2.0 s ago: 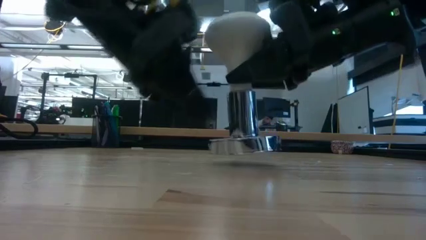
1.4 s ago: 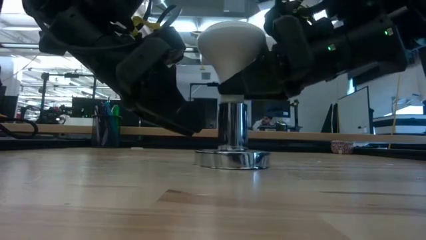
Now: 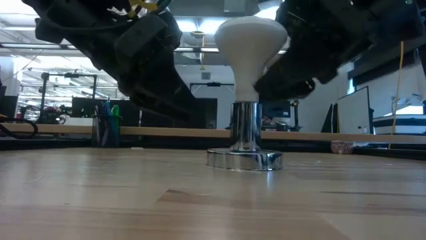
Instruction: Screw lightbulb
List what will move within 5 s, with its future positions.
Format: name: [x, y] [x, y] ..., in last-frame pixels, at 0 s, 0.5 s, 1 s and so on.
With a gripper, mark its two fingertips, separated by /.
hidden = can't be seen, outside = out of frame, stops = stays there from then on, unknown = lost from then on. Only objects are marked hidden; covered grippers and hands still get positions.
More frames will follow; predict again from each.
white lightbulb: [250, 57] [264, 59] [264, 59] [264, 59] [264, 59] [264, 59] [264, 59] [263, 60] [256, 44] [244, 8] [239, 8]
chrome lamp socket base: [245, 139] [261, 139] [261, 139] [261, 139] [261, 139] [261, 139] [261, 139] [260, 139] [256, 116] [248, 71] [242, 70]
robot's left gripper: [194, 118]/[202, 108] [192, 120]/[201, 111] [192, 121]/[202, 111] [192, 121]/[202, 111] [193, 121]/[202, 112] [217, 100]/[227, 84] [249, 131]/[264, 122] [266, 141]/[284, 136] [268, 137]/[279, 134] [240, 82]/[251, 74] [234, 86]/[246, 77]
robot's right gripper: [253, 88]/[252, 100] [271, 80]/[267, 92] [271, 79]/[267, 92] [266, 79]/[266, 94] [339, 93]/[316, 103] [345, 92]/[319, 107] [342, 84]/[315, 99] [342, 87]/[315, 100] [338, 88]/[313, 99] [317, 64]/[303, 87] [240, 15]/[253, 37]

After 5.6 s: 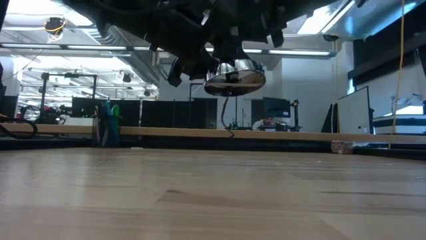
chrome lamp socket base: [234, 67] [251, 34] [263, 14] [252, 44] [246, 45] [253, 25] [256, 13] [246, 32] [235, 50] [250, 15] [256, 1]
robot's left gripper: [238, 73]/[250, 63] [266, 38]/[274, 21] outside [254, 51]/[264, 37] [247, 58]/[258, 46] outside [270, 3]/outside [237, 55]/[249, 43] [240, 51]/[251, 41] outside [263, 21]/[270, 3]
robot's right gripper: [216, 23]/[224, 34] outside outside outside/[268, 28] [225, 10]/[234, 27] outside outside outside/[245, 19] [224, 6]/[228, 16] outside outside/[260, 11]

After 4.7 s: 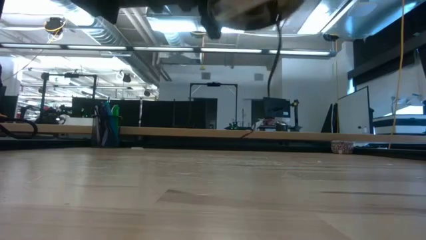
white lightbulb: hidden hidden hidden hidden hidden [286, 40] [315, 71] [353, 132] [353, 139] [355, 138] [357, 138]
chrome lamp socket base: [256, 1] [256, 2] [255, 2] [252, 24] [246, 80] [240, 136] [234, 139] stops
robot's left gripper: outside [242, 48]/[253, 39] [240, 51]/[251, 41] outside [251, 61]/[257, 51] [252, 130]/[259, 132] [223, 121]/[228, 123] [206, 90]/[211, 83] [205, 67]/[213, 53] [179, 12]/outside [159, 30]/[157, 14]
robot's right gripper: outside outside/[257, 25] [223, 6]/[229, 16] outside outside [291, 62]/[286, 74] [322, 93]/[318, 101] [368, 152]/[363, 152] [389, 132]/[369, 131] [333, 27]/[316, 49] [346, 10]/[325, 37]

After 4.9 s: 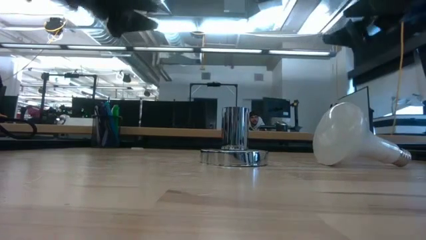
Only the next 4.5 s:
robot's left gripper: [159, 26]/[158, 9] [144, 39]/[135, 21] [127, 50]/[116, 32] [117, 62]/[109, 46] stops
robot's right gripper: [343, 11]/[324, 38] [353, 36]/[332, 58] [357, 41]/[334, 64] stops

